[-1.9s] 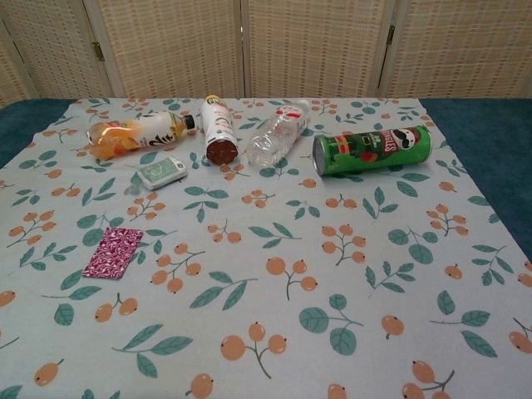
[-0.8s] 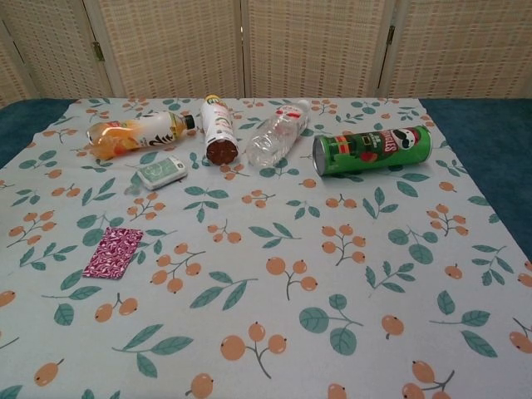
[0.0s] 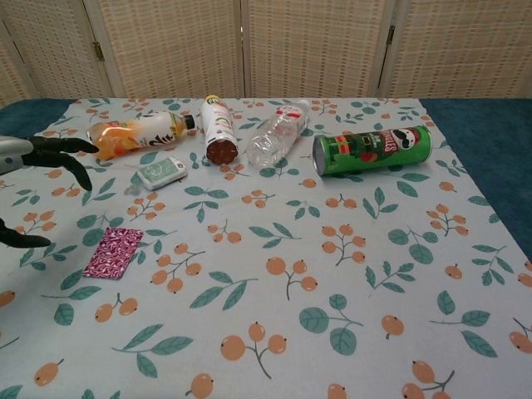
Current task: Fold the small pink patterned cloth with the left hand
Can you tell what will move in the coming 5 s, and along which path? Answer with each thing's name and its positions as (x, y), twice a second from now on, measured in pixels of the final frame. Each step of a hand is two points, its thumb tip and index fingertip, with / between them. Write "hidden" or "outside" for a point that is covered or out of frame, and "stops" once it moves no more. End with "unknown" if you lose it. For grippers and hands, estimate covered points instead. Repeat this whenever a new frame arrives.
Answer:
pink patterned card: (113, 253) (113, 253) (113, 253) (113, 253) (111, 253) (79, 251) (75, 250) (73, 250) (50, 251) (36, 252) (26, 253)
pink patterned card: hidden hidden hidden hidden (112, 253) (95, 252) (95, 252) (94, 252) (80, 251) (72, 250) (72, 250)
left robot hand: (49, 243)/(89, 189) (100, 247)/(113, 217) (107, 263)/(116, 233) (114, 276)/(122, 245) (115, 280)/(121, 252) (77, 270)/(80, 246) (86, 263)/(88, 239) (95, 271)/(96, 247) (77, 269)/(78, 247) (66, 267)/(68, 246) (54, 268)/(56, 248)

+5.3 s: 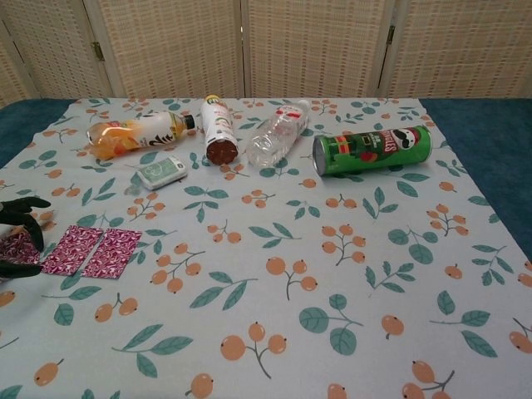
pink patterned card: (111, 254) (111, 254) (111, 254) (111, 254) (111, 254) (112, 254) (111, 252) (89, 238) (34, 225) (11, 239) (13, 246)
left robot hand: (41, 269)/(41, 250) (29, 267)/(29, 246) (57, 271)/(77, 231) (81, 278)/(115, 226) (95, 282)/(130, 228) (99, 283)/(133, 229) (98, 279)/(127, 228) (75, 262)/(98, 214) (23, 251)/(38, 204) (0, 263)/(13, 219) (0, 269)/(15, 226)

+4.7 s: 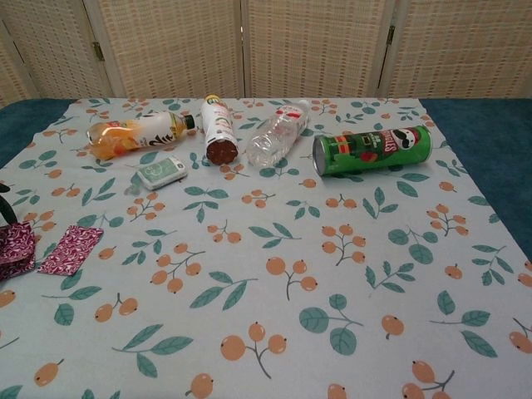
pink patterned card: (72, 250) (72, 250) (72, 250) (72, 250) (72, 250) (72, 250) (72, 250) (72, 251) (73, 248) (42, 236) (17, 236)
left robot hand: (0, 267)/(14, 224) (0, 271)/(15, 228) (0, 273)/(15, 229) (0, 275)/(18, 224) (12, 270)/(35, 217) (38, 277)/(73, 220) (50, 279)/(88, 223) (54, 278)/(88, 226) (53, 272)/(82, 225) (22, 259)/(45, 216) (1, 260)/(14, 218)

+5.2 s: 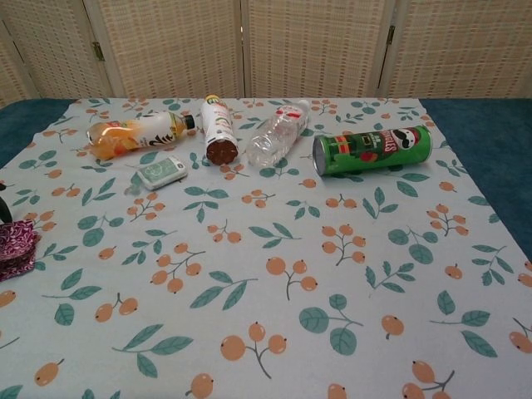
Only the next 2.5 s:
pink patterned card: (14, 241) (12, 248) (12, 249) (13, 249) (12, 249) (12, 255)
left robot hand: (0, 263)/(9, 222) (0, 271)/(9, 229) (0, 272)/(8, 229) (0, 272)/(14, 228) (0, 273)/(14, 227) (0, 258)/(22, 204)

